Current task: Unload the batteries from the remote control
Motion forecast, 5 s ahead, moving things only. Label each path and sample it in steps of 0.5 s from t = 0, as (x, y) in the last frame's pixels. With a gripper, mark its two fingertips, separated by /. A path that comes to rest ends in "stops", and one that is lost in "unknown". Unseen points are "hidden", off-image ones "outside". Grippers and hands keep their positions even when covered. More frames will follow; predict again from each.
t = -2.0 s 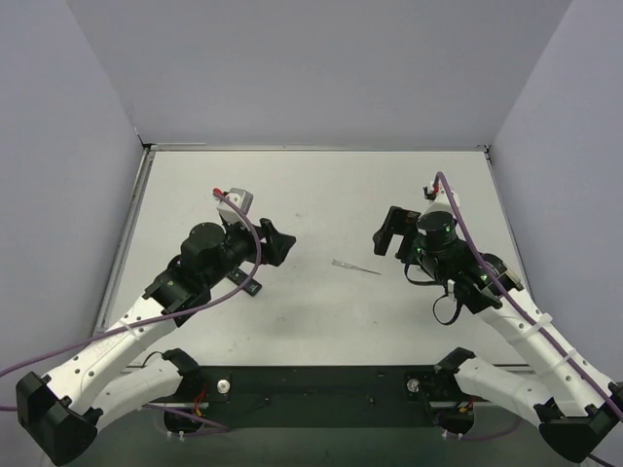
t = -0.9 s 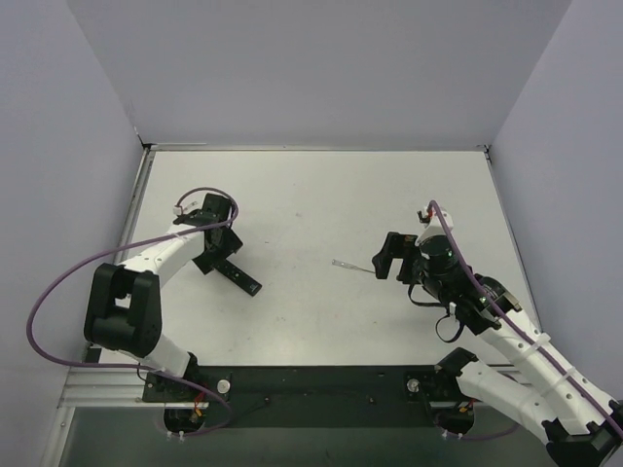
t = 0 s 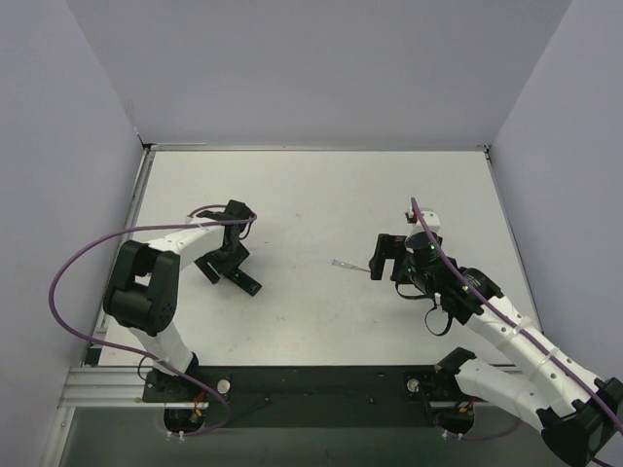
black remote control: (237, 276) (246, 279) (255, 282) (282, 274) (304, 267) (313, 266) (330, 263) (330, 267) (326, 265) (321, 270) (316, 272)
robot's left gripper: (215, 281)/(234, 266) (221, 281)/(236, 267) (242, 281)/(252, 271) (287, 261)/(294, 256) (300, 255)/(305, 253) (303, 254)/(309, 252) (301, 242)/(313, 236) (304, 250)/(317, 243) (294, 240)/(307, 233) (303, 252)/(315, 244) (312, 250)/(312, 250)
robot's right gripper: (370, 263)/(407, 264) (371, 263)/(408, 263) (355, 267)/(389, 266) (316, 274)/(337, 273) (295, 285)/(307, 286) (307, 289)/(312, 287) (328, 286)/(338, 281) (331, 288)/(342, 282) (326, 284)/(338, 279) (322, 291)/(333, 285) (316, 289)/(339, 279)

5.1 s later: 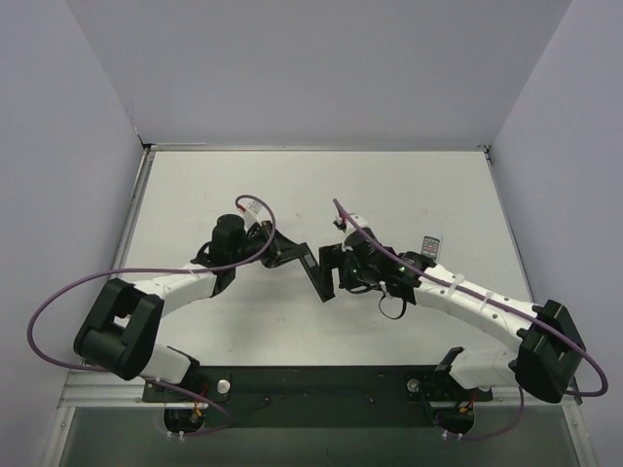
black remote control: (315, 272) (311, 266) (309, 262) (306, 262) (304, 259) (299, 254) (298, 255) (301, 262) (297, 257) (294, 253) (283, 255)
black battery cover: (323, 289) (320, 284) (319, 280) (316, 281) (315, 277) (310, 271) (310, 272) (314, 278) hidden (266, 264) (256, 259)
small dark battery: hidden hidden hidden hidden hidden hidden hidden hidden (309, 268) (307, 265) (294, 268)
robot's left gripper: (305, 252)/(306, 251) (298, 245)/(299, 244) (295, 241)/(296, 241) (293, 239)/(294, 239) (288, 232)/(288, 232) (286, 235)/(287, 235) (282, 232)/(282, 231) (286, 242)/(287, 241) (280, 237)/(281, 236) (278, 234)/(279, 233) (275, 231)/(277, 230)
robot's right gripper: (317, 282)/(345, 274) (315, 272)/(333, 277) (308, 269)/(321, 276) (311, 271)/(314, 273) (310, 277)/(324, 286) (303, 262)/(314, 276) (305, 264)/(309, 269) (312, 275)/(315, 279) (318, 283)/(321, 288) (321, 284)/(327, 290) (341, 258)/(353, 266)

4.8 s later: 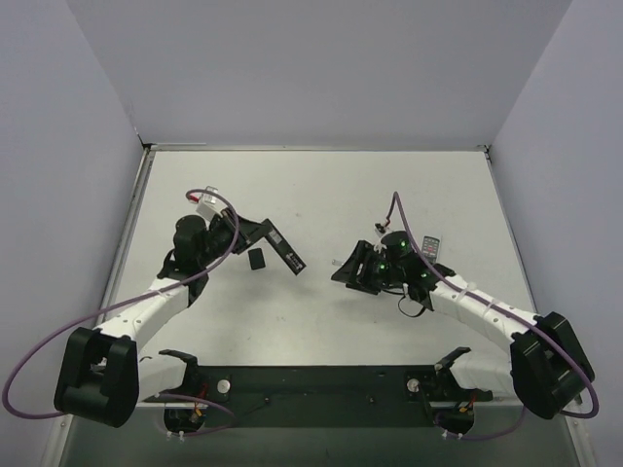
black remote control: (283, 247) (284, 271) (284, 285) (286, 287) (290, 293) (297, 295) stops
thin clear-handled screwdriver: (355, 267) (355, 267) (355, 267) (355, 267) (357, 268) (364, 274) (360, 273) (340, 269) (325, 272) (321, 273) (320, 264)
small dark battery: (295, 260) (292, 285) (290, 301) (292, 303) (295, 309) (302, 310) stops
robot's left gripper: (268, 228)/(270, 227) (278, 252)/(280, 251) (278, 262)/(280, 261) (279, 263)/(281, 262) (286, 273)/(288, 272) (297, 271)/(299, 270) (290, 277)/(302, 271) (294, 254)/(307, 249) (319, 259)/(327, 255) (323, 256)/(323, 256) (316, 244)/(316, 244)
robot's right gripper: (333, 277)/(346, 284) (338, 261)/(349, 272) (340, 260)/(351, 274) (345, 259)/(355, 272) (350, 264)/(356, 271) (363, 275)/(365, 278) (364, 271)/(367, 273) (337, 271)/(340, 272) (322, 276)/(324, 276) (325, 272)/(330, 270) (333, 277)/(340, 264)

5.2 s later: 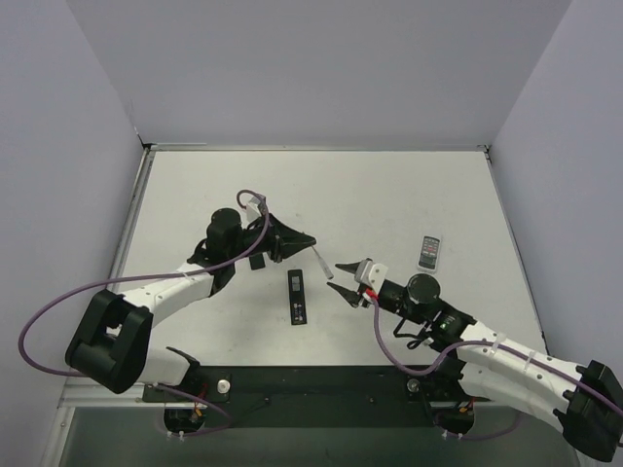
thin clear-handled screwdriver: (320, 259) (322, 259) (324, 261) (323, 277) (323, 296) (323, 308) (324, 309) (325, 309) hidden hidden hidden
robot's left gripper: (314, 240)/(314, 240) (312, 248)/(312, 248) (310, 252)/(311, 243) (284, 253)/(294, 241) (280, 275)/(292, 268) (285, 286)/(295, 281) (285, 288)/(294, 284) (290, 291)/(296, 288) stops
robot's right gripper: (328, 280)/(335, 265) (321, 279)/(328, 264) (323, 266)/(325, 261) (334, 266)/(337, 261) (324, 304)/(325, 298) (321, 311)/(321, 306) (319, 314)/(320, 308) (319, 314)/(319, 308) (317, 311)/(317, 305) stops

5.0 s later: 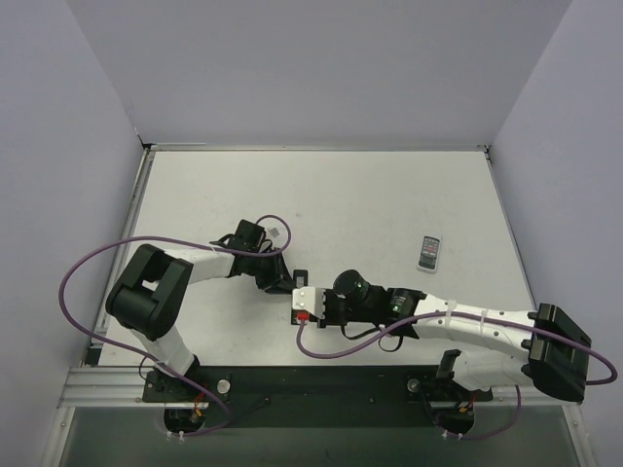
black remote control: (300, 297) (300, 297) (300, 297) (302, 297) (304, 297) (307, 296) (311, 294) stops
thin clear-handled screwdriver: hidden (326, 311) (326, 312) (329, 314) (332, 314) (336, 314) (338, 312) (340, 306) (344, 294) (360, 294) (343, 300)
small dark battery: hidden (302, 311) (302, 311) (304, 311) (307, 311) (310, 310) (313, 308) (325, 317) (343, 333) stops
robot's left gripper: (293, 291)/(297, 289) (293, 291)/(297, 289) (294, 291)/(298, 289) (295, 291)/(299, 290) (296, 291)/(300, 290) (299, 292)/(303, 290) (305, 288)/(309, 286) (306, 288)/(310, 286) (307, 287)/(310, 285) (301, 281)/(309, 279) (303, 283)/(310, 280)
robot's right gripper: (314, 310)/(314, 305) (320, 313)/(321, 307) (328, 317)/(330, 312) (332, 319)/(335, 314) (334, 318)/(337, 314) (339, 318)/(342, 315) (339, 314)/(343, 310) (344, 318)/(347, 315) (347, 295)/(351, 293) (360, 298)/(364, 294) (344, 303)/(348, 299)

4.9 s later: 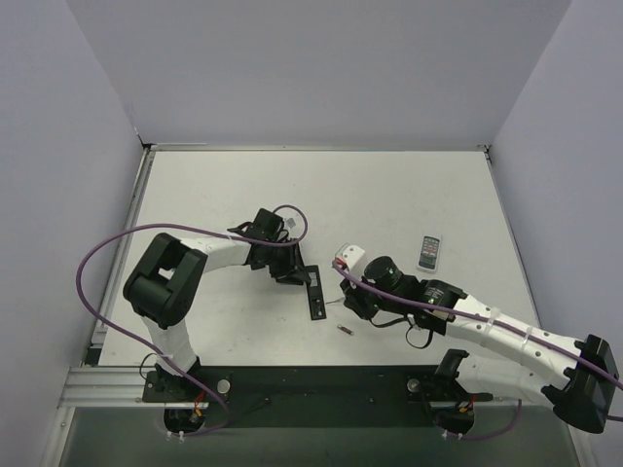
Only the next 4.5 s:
robot's right gripper: (345, 303)/(349, 298) (340, 303)/(343, 299) (338, 302)/(341, 297) (336, 303)/(338, 298) stops

